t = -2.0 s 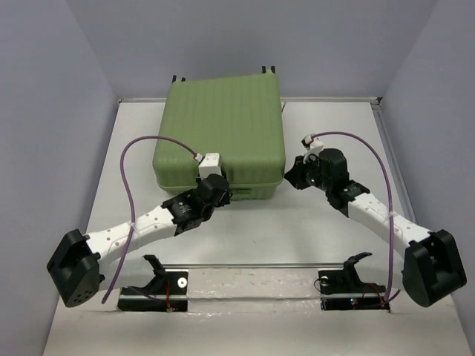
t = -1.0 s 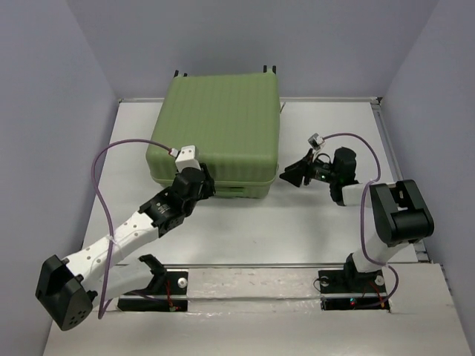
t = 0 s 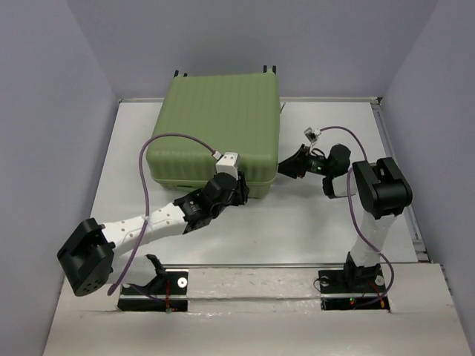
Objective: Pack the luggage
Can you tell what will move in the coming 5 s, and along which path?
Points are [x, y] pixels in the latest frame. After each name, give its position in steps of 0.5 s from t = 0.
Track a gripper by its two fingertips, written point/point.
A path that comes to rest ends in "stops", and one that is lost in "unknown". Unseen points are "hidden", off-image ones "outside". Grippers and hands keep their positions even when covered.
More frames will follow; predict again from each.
green hard-shell suitcase: [216, 136] [217, 134] [218, 130] [220, 128] [220, 128] [220, 128] [220, 128] [220, 127] [224, 128] [226, 128] [220, 133]
robot's left gripper: [240, 187]/[248, 188] [245, 184]/[254, 186] [244, 181]/[254, 183] [251, 172]/[261, 173] [202, 142]/[216, 140] [119, 153]/[130, 142] [133, 151]/[142, 140] [145, 159]/[153, 148] [151, 166]/[160, 155] [176, 176]/[186, 166] [184, 174]/[196, 167]
robot's right gripper: [275, 169]/[276, 166] [276, 172]/[276, 172] [276, 185]/[276, 185] [240, 240]/[240, 240] [260, 199]/[262, 198] [282, 173]/[292, 173] [271, 175]/[279, 171] [273, 175]/[273, 174] [271, 181]/[271, 181] [243, 192]/[243, 192] [216, 199]/[216, 198]

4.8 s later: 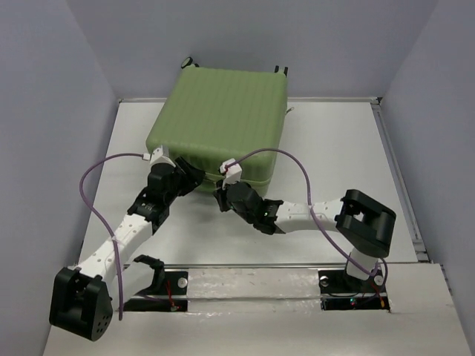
green hard-shell suitcase: [220, 131] [219, 138] [219, 138] [219, 138] [226, 141] [234, 144] [230, 149] stops
robot's left gripper: [193, 178]/[203, 172] [153, 155]/[170, 145] [124, 144]/[137, 128] [144, 155]/[154, 140] [161, 171]/[172, 156] [180, 197]/[195, 186] [147, 131]/[171, 117] [134, 133]/[147, 116] [150, 131]/[156, 114] [159, 115]/[161, 98] [157, 100]/[156, 91]
robot's right gripper: [211, 194]/[212, 194] [207, 224]/[208, 223] [261, 174]/[261, 174] [296, 140]/[296, 140] [285, 126]/[285, 126] [273, 113]/[276, 112] [275, 113]/[290, 112] [278, 117]/[296, 110] [281, 147]/[297, 138] [280, 158]/[294, 147] [282, 175]/[295, 164]

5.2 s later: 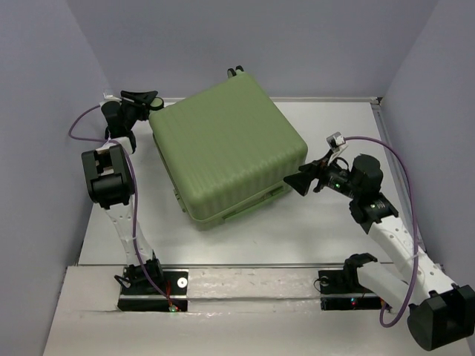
green hard-shell suitcase: [229, 150] [228, 148] [229, 149] [232, 152] [232, 152] [232, 152] [231, 151] [242, 149] [248, 148] stops
robot's left gripper: [157, 100]/[156, 91] [149, 75]/[150, 65] [154, 85]/[156, 75] [150, 105]/[155, 89] [127, 97]/[141, 80] [161, 180]/[172, 171] [180, 193]/[185, 189] [198, 190]/[203, 187] [209, 194]/[213, 191] [190, 186]/[201, 181] [213, 218]/[219, 216]
robot's right gripper: [284, 178]/[297, 168] [284, 180]/[299, 172] [287, 181]/[302, 174] [280, 196]/[286, 192] [271, 204]/[279, 200] [266, 201]/[273, 197] [269, 196]/[269, 196] [258, 216]/[258, 216] [201, 275]/[201, 275] [275, 213]/[275, 213] [277, 208]/[285, 205]

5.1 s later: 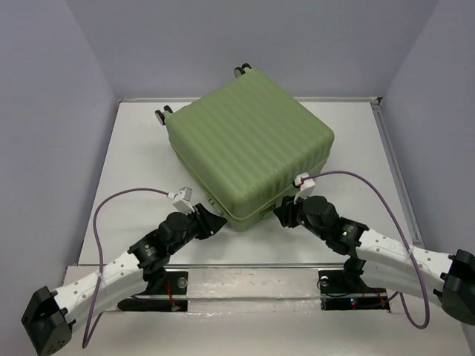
green hard-shell suitcase: [248, 148] [248, 148] [249, 146] [249, 145] [249, 145] [249, 145] [249, 145] [251, 143] [257, 137] [259, 140] [259, 147]
robot's left gripper: [219, 220]/[225, 218] [232, 227]/[238, 226] [236, 225]/[243, 224] [239, 223]/[246, 223] [240, 222]/[247, 222] [240, 222]/[247, 222] [240, 222]/[247, 222] [240, 220]/[247, 221] [245, 213]/[253, 213] [213, 197]/[234, 196] [165, 130]/[182, 117]
robot's right gripper: [274, 209]/[282, 205] [268, 205]/[274, 201] [276, 199]/[276, 199] [276, 197]/[276, 197] [275, 206]/[285, 202] [278, 201]/[285, 198] [276, 199]/[283, 196] [273, 201]/[273, 201] [248, 219]/[248, 219] [245, 220]/[245, 220] [241, 232]/[241, 232]

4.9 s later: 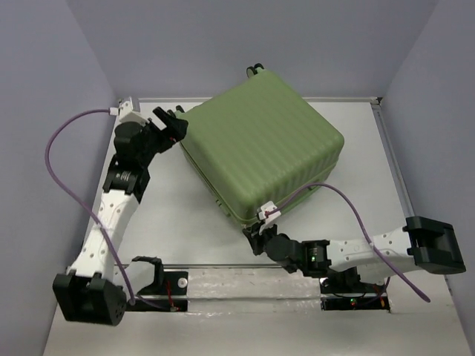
green hard-shell suitcase: [259, 147] [259, 147] [259, 147] [257, 149] [222, 151] [216, 150] [215, 148] [214, 148] [214, 148] [213, 144] [213, 138]
robot's left gripper: [167, 133]/[186, 122] [171, 126]/[184, 111] [179, 114]/[188, 98] [179, 111]/[183, 101] [125, 153]/[128, 142] [115, 169]/[120, 157] [125, 151]/[131, 139] [120, 163]/[127, 149] [140, 161]/[153, 154] [205, 191]/[210, 191] [223, 199]/[229, 198]
robot's right gripper: [241, 232]/[241, 232] [242, 233]/[242, 233] [242, 233]/[242, 233] [243, 233]/[243, 233] [261, 219]/[261, 219] [257, 212]/[257, 212] [260, 219]/[260, 219] [246, 222]/[246, 222] [247, 214]/[247, 214] [238, 215]/[238, 215] [224, 208]/[224, 208]

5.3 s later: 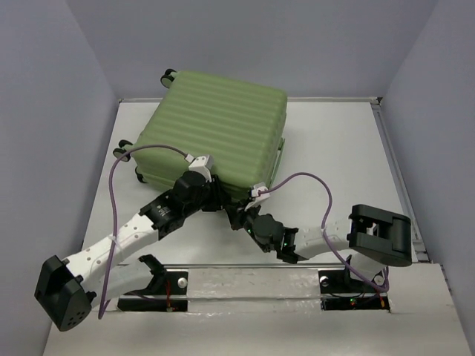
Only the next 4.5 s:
green hard-shell suitcase: [212, 135] [217, 137] [219, 140] [222, 144] [222, 144] [235, 146] [242, 150] [248, 155] [256, 158] [259, 157]
robot's left gripper: [222, 195]/[230, 195] [170, 143]/[193, 135] [120, 152]/[136, 133] [129, 151]/[141, 133] [133, 144]/[136, 139] [145, 142]/[147, 138] [162, 157]/[165, 154] [165, 160]/[169, 157] [175, 167]/[178, 164] [183, 174]/[187, 173]
robot's right gripper: [222, 205]/[222, 205] [240, 205]/[240, 205] [243, 212]/[243, 212] [243, 212]/[243, 212] [244, 212]/[244, 212] [228, 209]/[228, 209] [183, 209]/[183, 209] [220, 217]/[222, 216] [334, 150]/[334, 150] [317, 122]/[317, 122]

